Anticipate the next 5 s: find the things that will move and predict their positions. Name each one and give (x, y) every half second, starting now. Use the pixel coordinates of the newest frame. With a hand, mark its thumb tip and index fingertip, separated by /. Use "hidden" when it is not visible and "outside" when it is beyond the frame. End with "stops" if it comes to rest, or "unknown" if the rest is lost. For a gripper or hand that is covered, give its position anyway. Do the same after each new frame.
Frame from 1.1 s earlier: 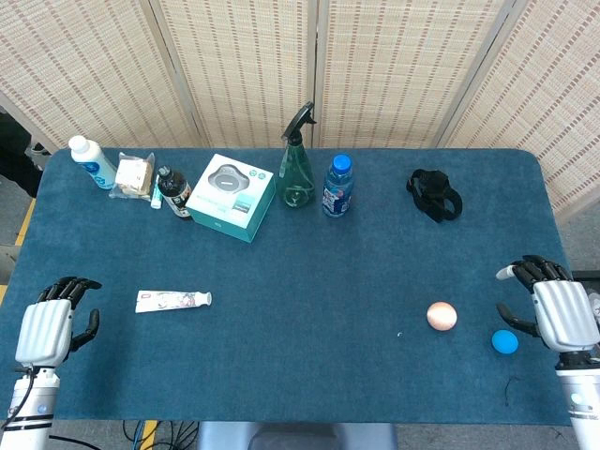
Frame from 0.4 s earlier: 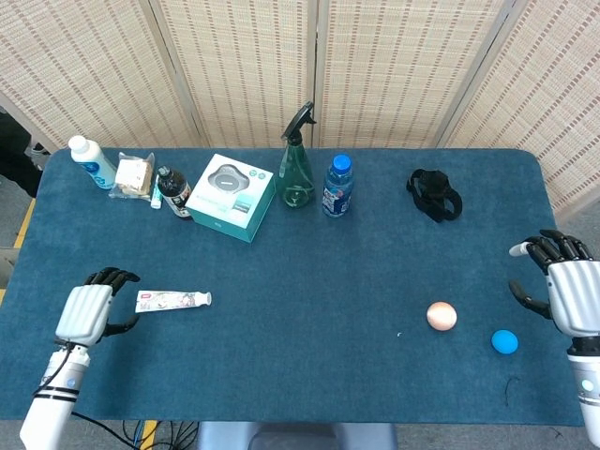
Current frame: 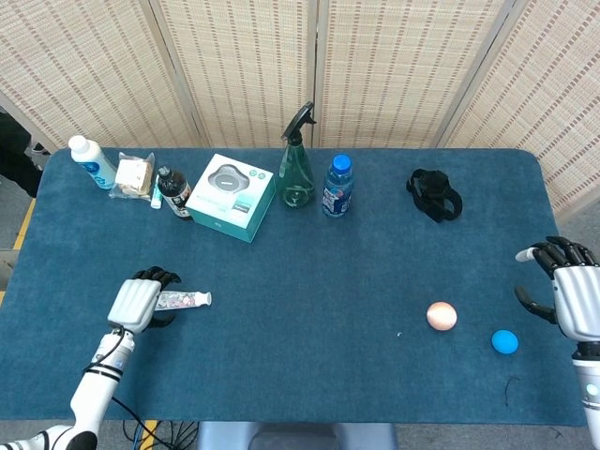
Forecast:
white toothpaste tube: (172, 301) (172, 301) (172, 301) (174, 301) (178, 296) (193, 289) (232, 292) (255, 301) (260, 302) stops
left robot hand: (174, 316)/(180, 280) (176, 316)/(182, 289) (177, 313)/(181, 290) (178, 311)/(180, 290) (181, 304)/(182, 287) (193, 297)/(194, 281) (229, 301)/(232, 284) (252, 310)/(255, 291) (258, 310)/(261, 291) (260, 311)/(263, 292) (262, 312)/(263, 292)
right robot hand: (517, 288)/(517, 258) (521, 291)/(523, 263) (524, 292)/(527, 264) (525, 294)/(528, 266) (511, 293)/(511, 263) (467, 291)/(461, 262) (372, 301)/(353, 278) (323, 306)/(300, 286) (303, 304)/(279, 284) (295, 303)/(271, 284) (289, 301)/(266, 284)

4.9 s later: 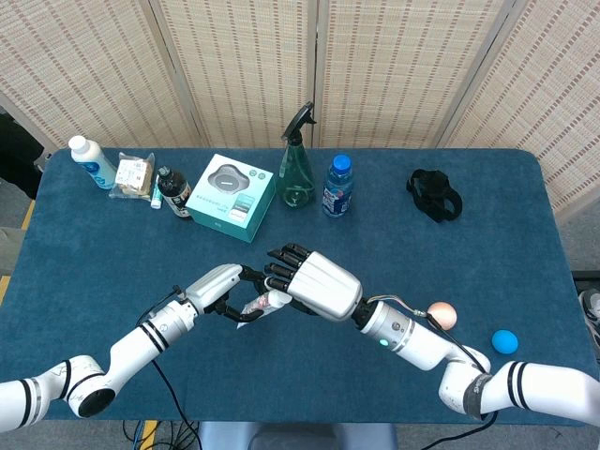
white toothpaste tube: (262, 306) (262, 306) (264, 305) (264, 303) (262, 300) (258, 292) (254, 283) (245, 273) (238, 279) (234, 294) (238, 292)
left robot hand: (262, 312)/(263, 292) (262, 312)/(263, 292) (263, 310)/(263, 291) (263, 308)/(263, 289) (262, 305)/(261, 286) (256, 296)/(258, 279) (250, 287)/(251, 272) (244, 276)/(243, 261) (239, 282)/(237, 268) (233, 298)/(233, 285) (232, 294)/(240, 282)
right robot hand: (290, 301)/(266, 284) (288, 300)/(266, 284) (288, 298)/(266, 281) (289, 295)/(269, 278) (287, 291)/(270, 274) (291, 289)/(275, 273) (292, 293)/(279, 279) (300, 297)/(286, 283) (312, 291)/(298, 277) (354, 275)/(344, 260) (393, 269)/(386, 252)

